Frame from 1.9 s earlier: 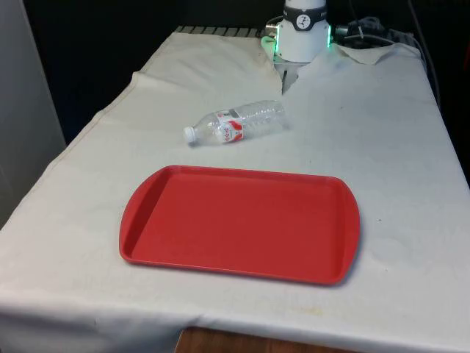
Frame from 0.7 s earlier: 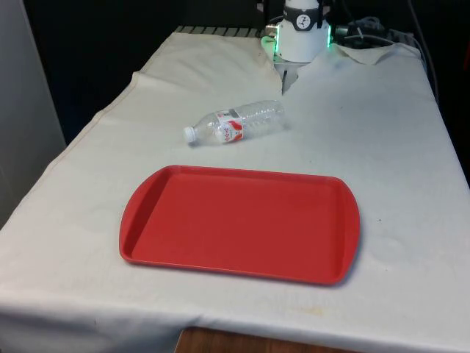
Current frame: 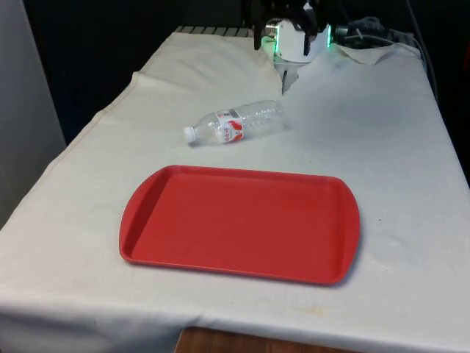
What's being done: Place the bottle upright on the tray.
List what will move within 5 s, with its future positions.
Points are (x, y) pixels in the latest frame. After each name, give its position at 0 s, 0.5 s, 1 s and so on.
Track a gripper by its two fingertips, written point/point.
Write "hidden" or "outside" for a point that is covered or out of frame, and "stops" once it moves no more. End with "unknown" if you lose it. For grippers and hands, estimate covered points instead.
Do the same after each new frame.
black two-finger gripper: (257, 49)/(306, 54) (248, 63)/(294, 72) (239, 68)/(281, 79) (231, 71)/(271, 84) (224, 73)/(260, 88) (222, 76)/(255, 93) (220, 79)/(251, 98) (218, 82)/(248, 101) (214, 84)/(242, 103) (209, 86)/(235, 106) (211, 89)/(234, 108)

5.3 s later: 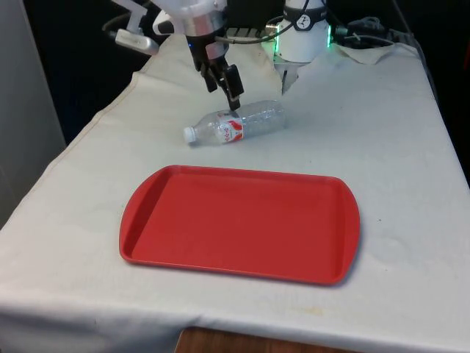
black two-finger gripper: (212, 91)/(235, 110) (212, 94)/(233, 112) (211, 97)/(231, 114) (211, 101)/(229, 118) (211, 104)/(227, 121) (214, 108)/(228, 126) (218, 113)/(231, 131) (220, 119)/(232, 137) (222, 121)/(232, 137) (224, 123)/(233, 137) (226, 123)/(234, 136)

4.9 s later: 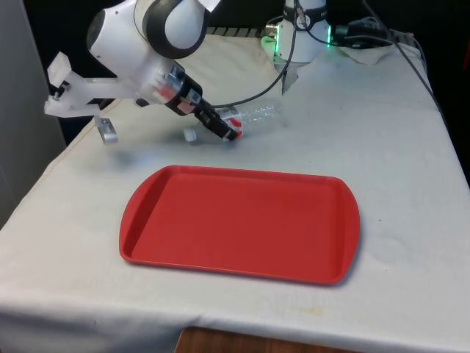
clear plastic water bottle: (236, 121) (235, 116) (235, 111) (238, 106) (239, 104) (240, 100) (239, 94) (241, 83) (243, 71) (246, 60) (249, 53)
black two-finger gripper: (226, 124)/(234, 138) (224, 118)/(231, 131) (225, 112)/(233, 125) (227, 107)/(235, 120) (229, 105)/(236, 118) (229, 101)/(237, 113) (229, 95)/(237, 106) (228, 83)/(237, 94) (229, 71)/(237, 81) (230, 60)/(239, 69) (232, 54)/(243, 62)

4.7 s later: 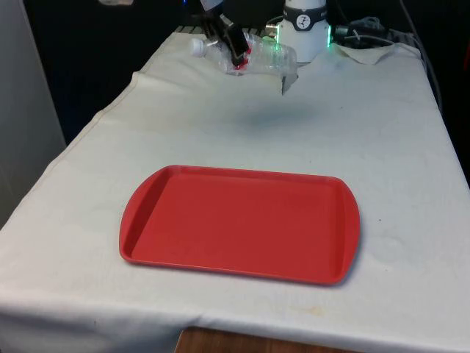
clear plastic water bottle: (246, 55) (250, 52) (256, 52) (264, 55) (269, 63) (274, 74) (275, 80) (271, 81) (269, 81) stops
black two-finger gripper: (230, 56)/(239, 64) (234, 53)/(245, 60) (240, 54)/(251, 60) (247, 56)/(259, 62) (252, 64)/(265, 69) (256, 76)/(270, 80) (256, 83)/(272, 87) (255, 84)/(271, 88) (254, 85)/(271, 88) stops

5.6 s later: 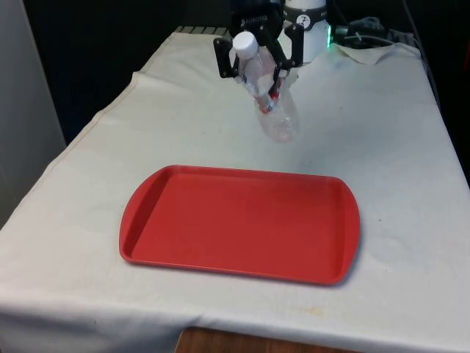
clear plastic water bottle: (267, 89) (269, 94) (272, 98) (273, 103) (274, 110) (272, 124) (271, 137) (272, 150) (271, 157) (268, 158) (266, 159)
black two-finger gripper: (255, 93)/(273, 94) (258, 100)/(277, 99) (262, 106)/(282, 104) (264, 110)/(284, 107) (266, 116)/(285, 113) (265, 129)/(285, 124) (266, 141)/(284, 135) (268, 153)/(286, 146) (268, 158)/(285, 151) (266, 159)/(282, 152) (263, 159)/(280, 152)

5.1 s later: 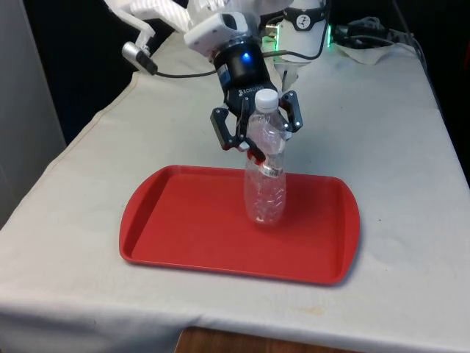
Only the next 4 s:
clear plastic water bottle: (265, 160) (266, 165) (263, 167) (260, 168) (257, 170) (257, 173) stops
black two-finger gripper: (263, 160)/(279, 152) (264, 164)/(280, 156) (260, 167)/(277, 158) (257, 169)/(273, 161) (253, 171)/(270, 163) (253, 175)/(270, 167) (255, 176)/(272, 168) stops

